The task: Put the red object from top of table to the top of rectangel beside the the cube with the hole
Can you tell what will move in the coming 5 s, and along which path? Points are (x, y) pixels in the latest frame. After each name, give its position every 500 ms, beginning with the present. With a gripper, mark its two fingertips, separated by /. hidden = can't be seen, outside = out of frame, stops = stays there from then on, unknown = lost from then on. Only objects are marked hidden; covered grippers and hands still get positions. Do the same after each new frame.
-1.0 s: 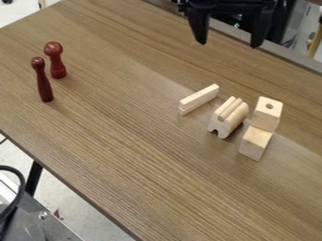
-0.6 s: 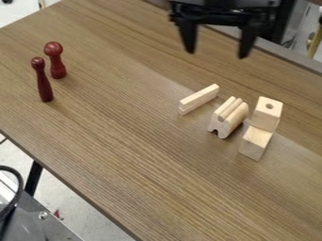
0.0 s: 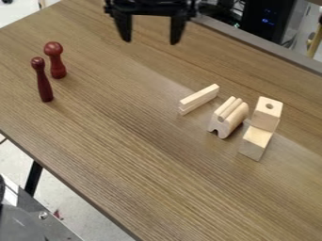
red wooden peg with wide round head: (56, 60) (56, 60) (56, 60) (56, 60) (56, 60) (55, 60) (48, 61) (60, 47) (85, 24) (152, 35) (192, 72)
black robot gripper: (127, 42)/(174, 44) (98, 36)/(141, 37) (78, 35)/(118, 34) (64, 38)/(102, 35) (52, 39)/(91, 37) (38, 47)/(76, 47) (29, 65)/(61, 63) (44, 52)/(71, 50) (68, 30)/(95, 28) (131, 40)/(161, 39) (170, 76)/(204, 80)

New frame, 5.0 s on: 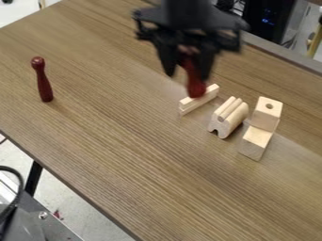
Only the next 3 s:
red wooden peg with wide round head: (192, 72) (221, 86) (250, 100) (265, 110) (267, 115) (267, 118) (267, 118)
black robot gripper: (170, 76)/(204, 80) (200, 89)/(233, 96) (231, 102)/(263, 112) (247, 111)/(277, 122) (250, 114)/(282, 125) (248, 113)/(286, 127) (242, 112)/(288, 130)

